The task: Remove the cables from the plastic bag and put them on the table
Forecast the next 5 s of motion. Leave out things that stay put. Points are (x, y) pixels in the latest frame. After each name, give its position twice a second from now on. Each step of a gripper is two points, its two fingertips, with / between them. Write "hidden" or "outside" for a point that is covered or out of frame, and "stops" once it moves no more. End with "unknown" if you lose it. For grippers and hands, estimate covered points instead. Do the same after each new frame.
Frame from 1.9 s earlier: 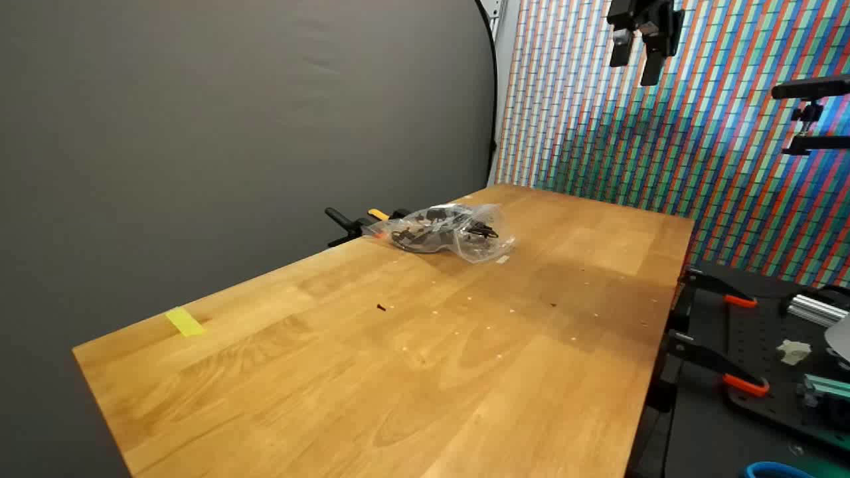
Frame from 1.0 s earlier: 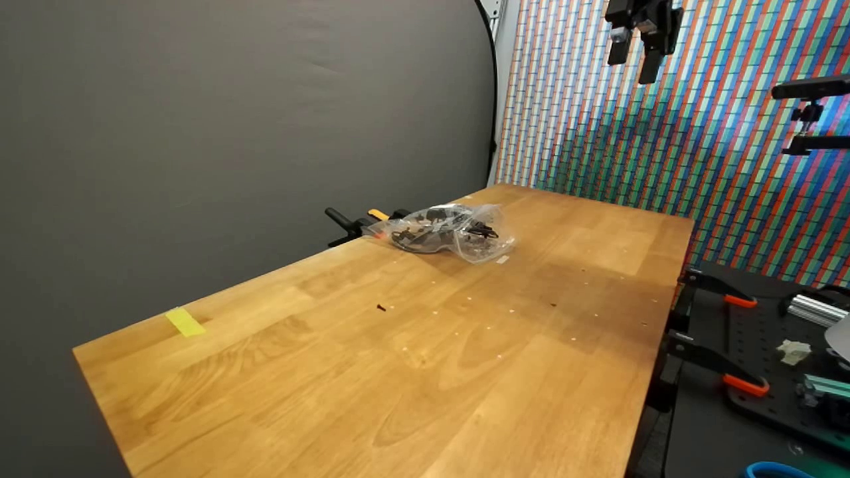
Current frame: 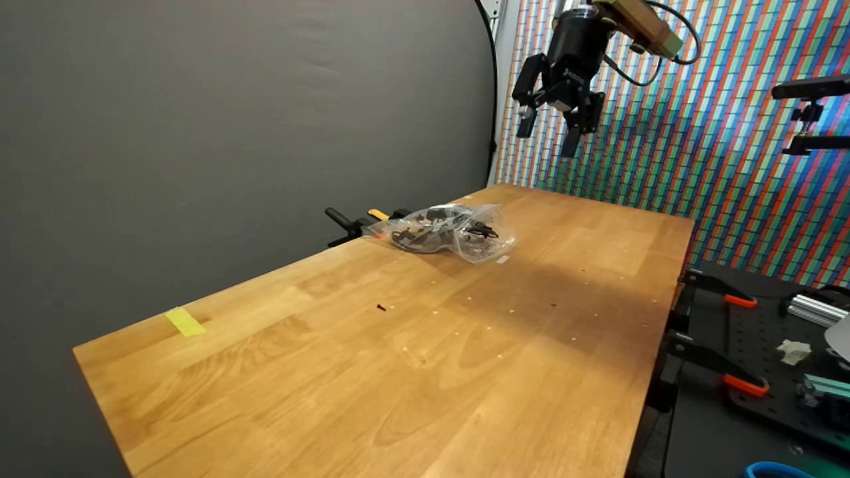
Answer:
black cable bundle: (444, 231) (444, 231) (444, 231) (444, 231) (444, 231) (444, 231) (444, 231) (443, 231) (443, 231) (455, 236) (487, 248)
gripper: (566, 158)/(526, 140) (568, 203)/(523, 194) (561, 236)/(514, 231) (546, 254)/(500, 248) (526, 247)/(484, 235) (517, 239)/(477, 224) (504, 237)/(466, 222) (490, 236)/(470, 228) (484, 232)/(480, 231) (499, 240)/(495, 239) (548, 233)/(543, 233)

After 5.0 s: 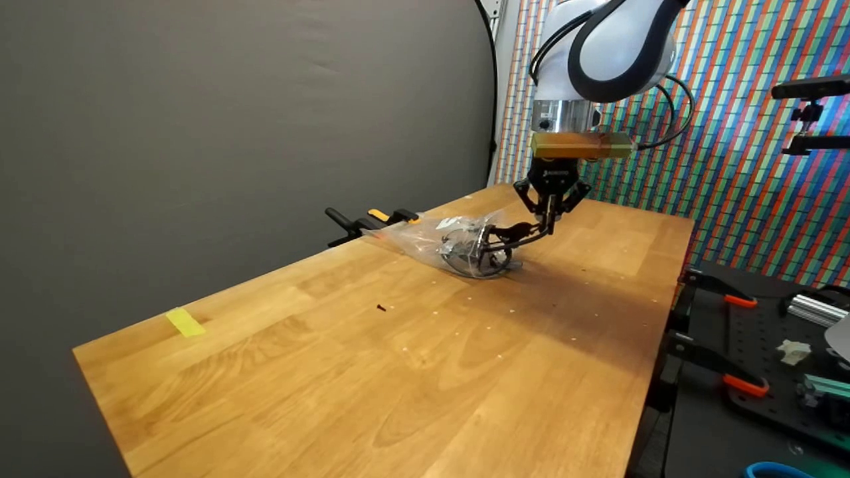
black cable bundle: (487, 248) (556, 257) (551, 246) (498, 248) (408, 253) (383, 264) (418, 279) (451, 283) (478, 283) (506, 283) (511, 283)
gripper: (548, 233)/(543, 233) (594, 203)/(589, 204) (574, 175)/(569, 175) (510, 150)/(504, 149) (424, 142)/(419, 139) (399, 149)/(394, 146) (453, 187)/(449, 185) (502, 206)/(498, 204) (549, 220)/(545, 218) (599, 220)/(576, 216) (593, 200)/(554, 192)

